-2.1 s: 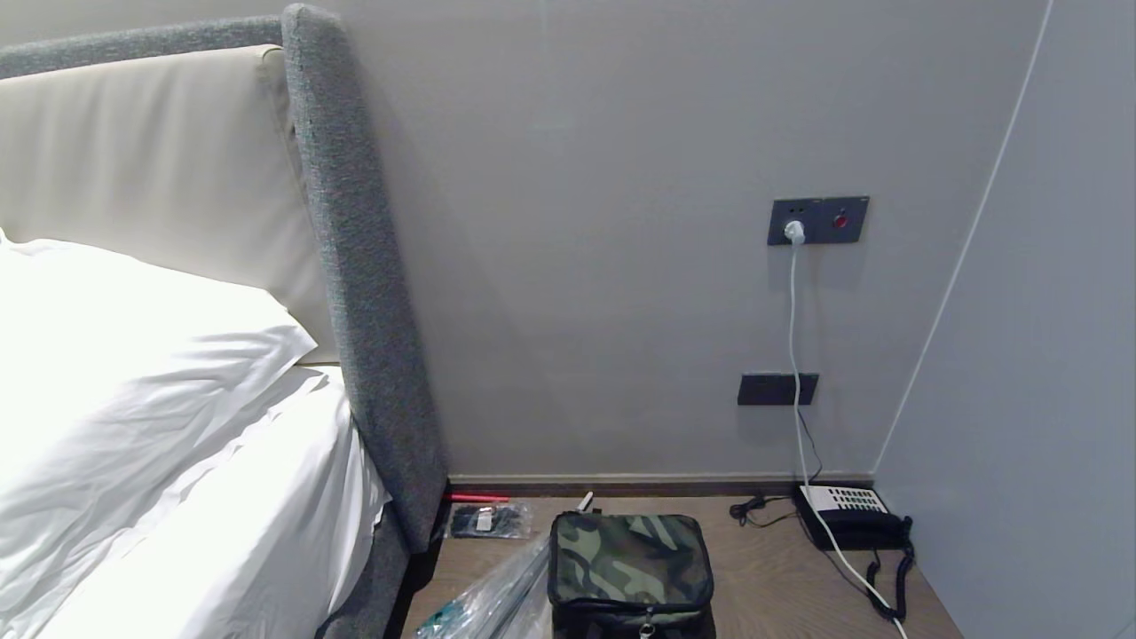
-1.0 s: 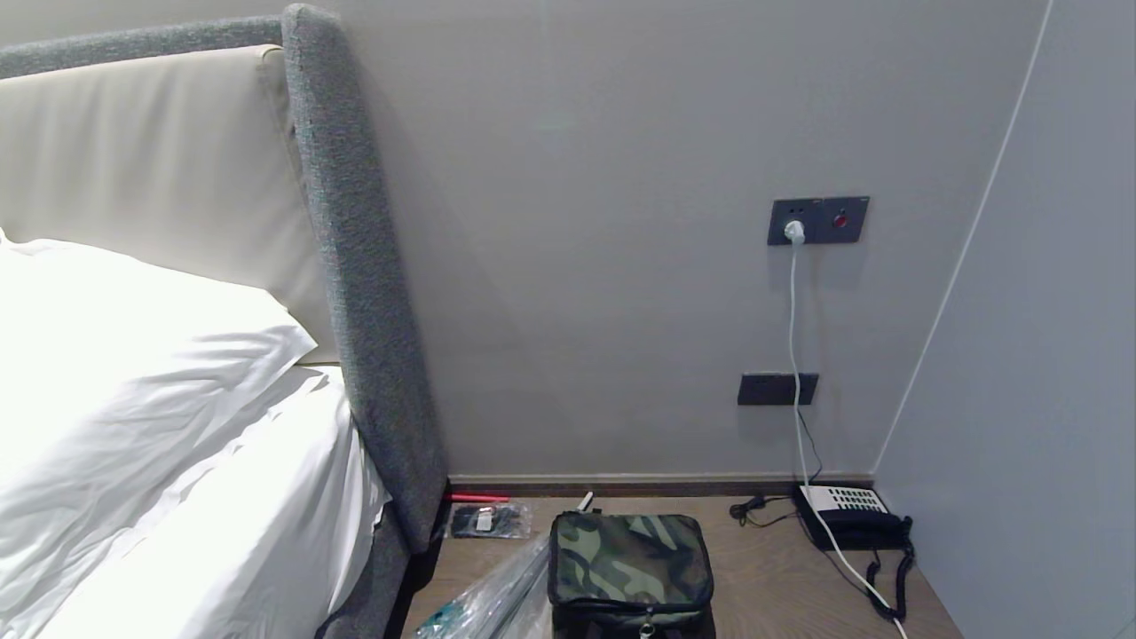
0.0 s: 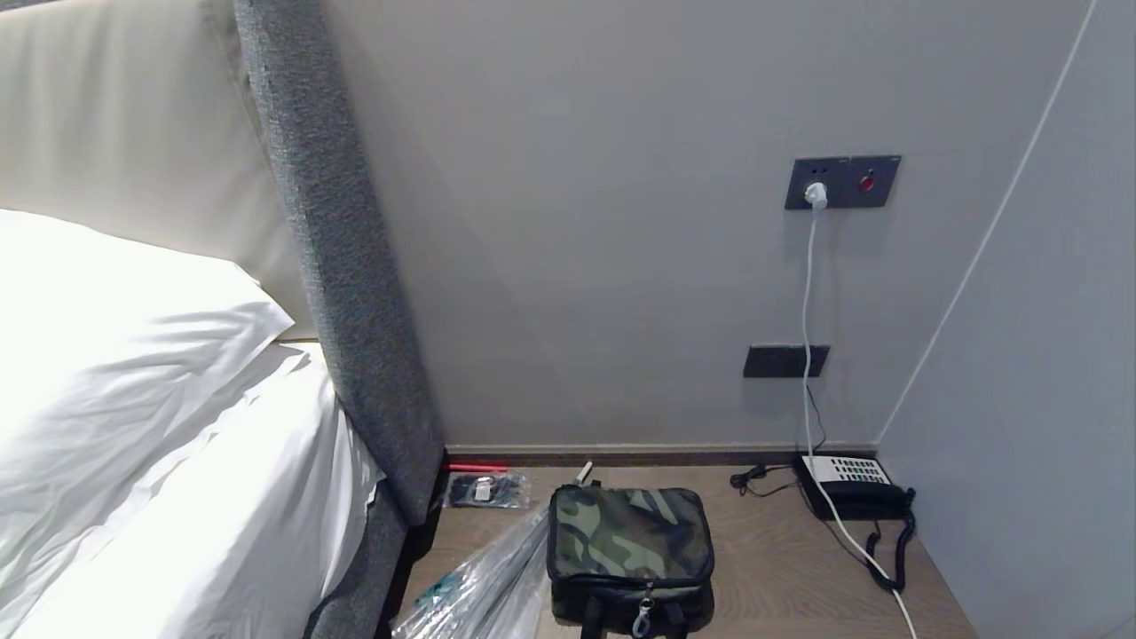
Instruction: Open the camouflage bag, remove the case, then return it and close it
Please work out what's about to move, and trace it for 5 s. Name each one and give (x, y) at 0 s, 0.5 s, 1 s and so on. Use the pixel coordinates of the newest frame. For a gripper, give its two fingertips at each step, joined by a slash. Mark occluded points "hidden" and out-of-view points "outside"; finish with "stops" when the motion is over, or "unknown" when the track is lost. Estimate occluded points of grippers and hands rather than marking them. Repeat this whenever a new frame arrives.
camouflage bag: (630, 557) (631, 530) (632, 505) (632, 480) (634, 455) (637, 431) (640, 408) (644, 385) stops

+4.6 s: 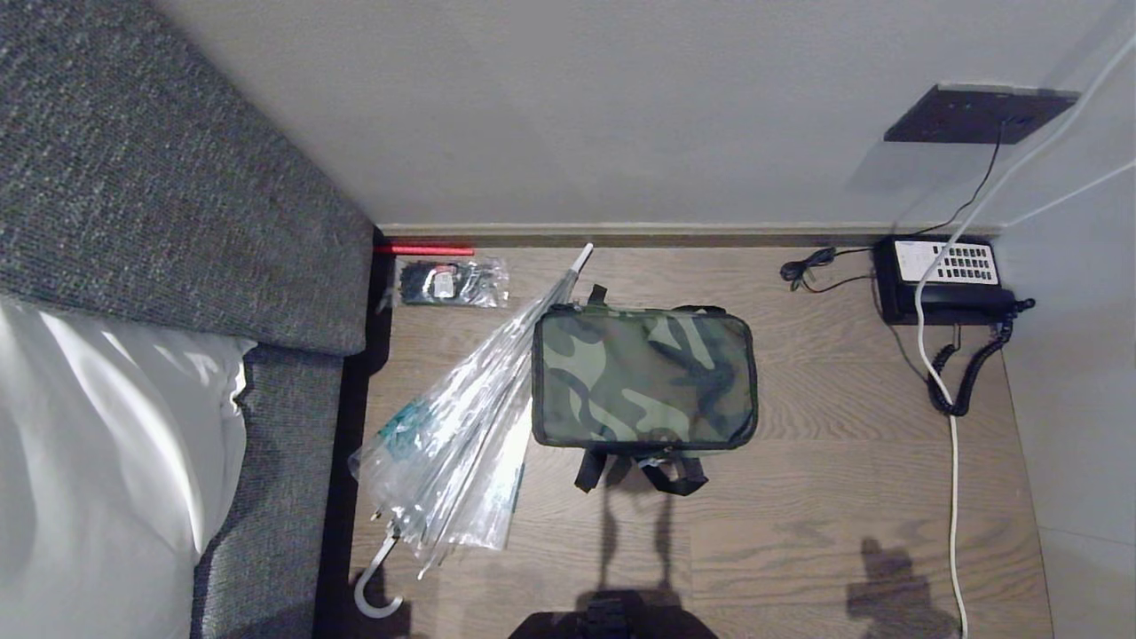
robot's right gripper: outside outside (1048, 588)/(1050, 588) (832, 507)/(834, 507) (703, 470)/(704, 469) (647, 494)/(686, 479) (629, 484)/(682, 468) (617, 478)/(674, 462) (627, 471)/(661, 461) (647, 472)/(648, 471) (662, 478)/(664, 478)

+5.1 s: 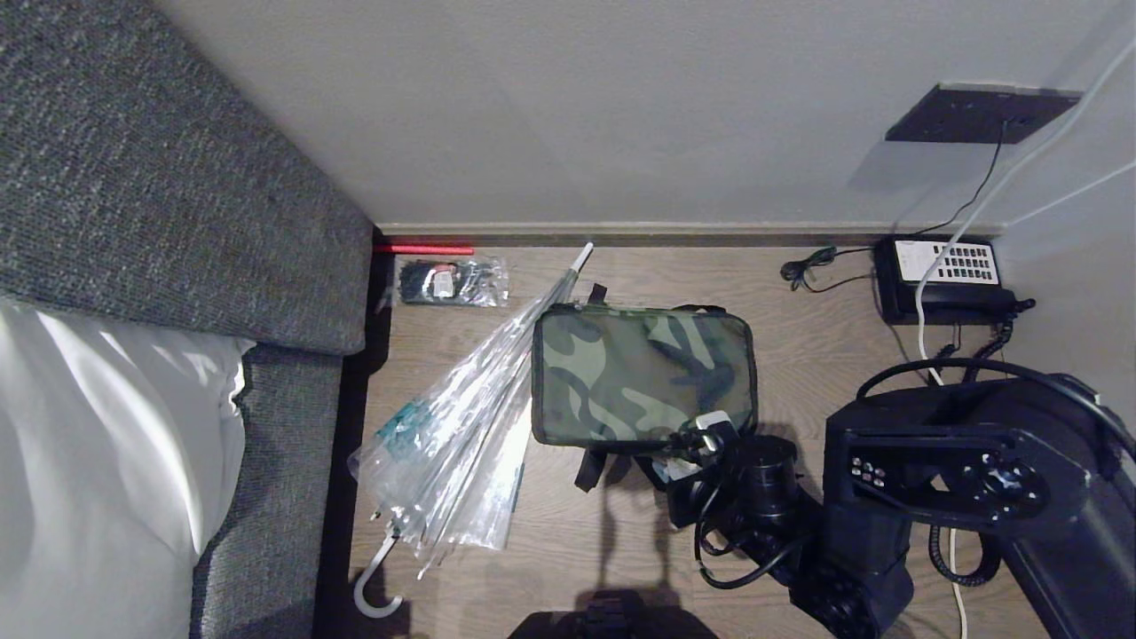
robot's right gripper: (669, 472)/(670, 471) (697, 458)/(698, 458) (714, 454)/(715, 453) (740, 462)/(742, 461) (764, 453)/(766, 453) (768, 435)/(770, 435) (783, 430)/(784, 429) (781, 407)/(783, 406) (774, 380)/(776, 380) (767, 352)/(769, 352) (762, 330)/(763, 330)

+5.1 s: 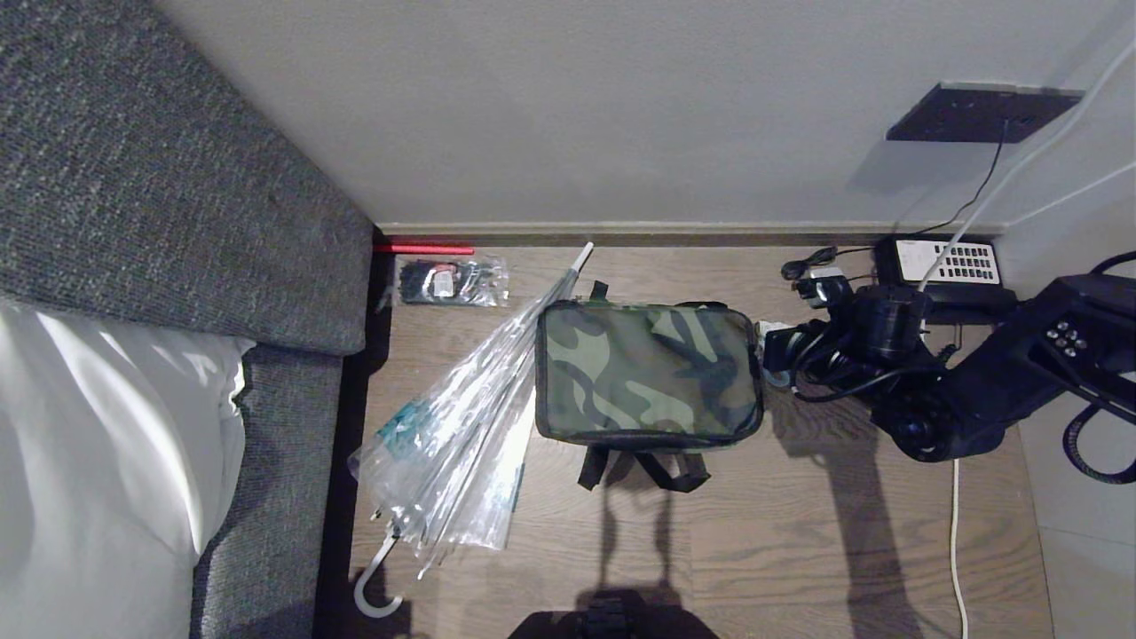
robot's right gripper: (761, 326)/(763, 326) (757, 307)/(758, 307) (760, 301)/(761, 301) (756, 286)/(757, 285) (733, 275)/(735, 275) (735, 286)/(737, 286) (732, 304)/(766, 298) (754, 360)/(794, 357) (741, 397)/(784, 404) (708, 409)/(752, 413) (693, 397)/(735, 409)

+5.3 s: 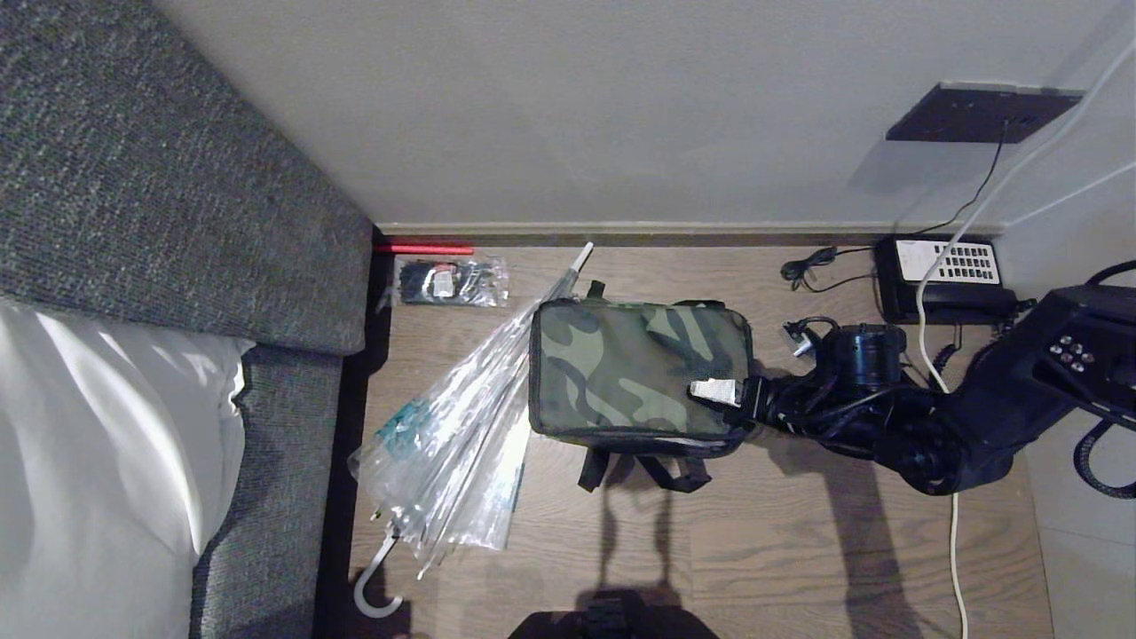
camouflage bag: (643, 376) (640, 374) (635, 366) (635, 366) (639, 365) (642, 354) (644, 325) stops
robot's right gripper: (689, 393)/(730, 407) (693, 382)/(723, 396) (711, 368)/(712, 368) (710, 351)/(715, 352) (698, 316)/(724, 318) (696, 255)/(728, 257) (693, 256)/(729, 257) (722, 310)/(741, 314) (800, 423)/(801, 423) outside outside

